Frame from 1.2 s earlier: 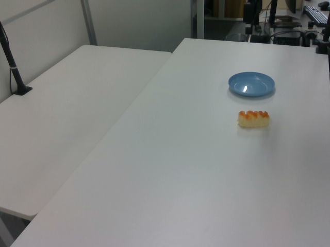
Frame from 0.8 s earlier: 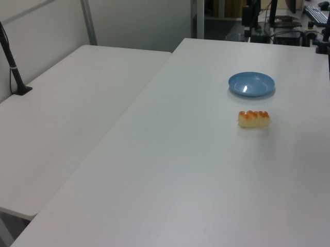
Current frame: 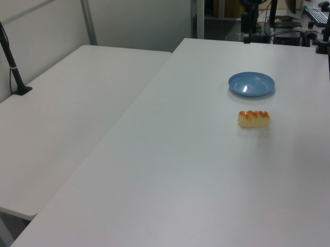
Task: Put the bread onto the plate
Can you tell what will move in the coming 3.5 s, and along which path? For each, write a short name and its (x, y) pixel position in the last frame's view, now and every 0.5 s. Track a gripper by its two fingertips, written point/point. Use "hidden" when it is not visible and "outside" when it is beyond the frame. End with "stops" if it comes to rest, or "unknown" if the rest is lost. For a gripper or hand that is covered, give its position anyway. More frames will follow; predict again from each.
toasted yellow bread: (254, 119) (254, 119) (254, 119) (253, 116) (253, 102) (253, 65) (248, 81) (247, 82)
gripper: (253, 35)/(247, 45) (251, 71)/(251, 82) (250, 102)/(253, 116) (250, 113)/(254, 125) (250, 100)/(252, 107) (251, 64)/(251, 69) (246, 80)/(246, 87) (247, 52)/(242, 64)

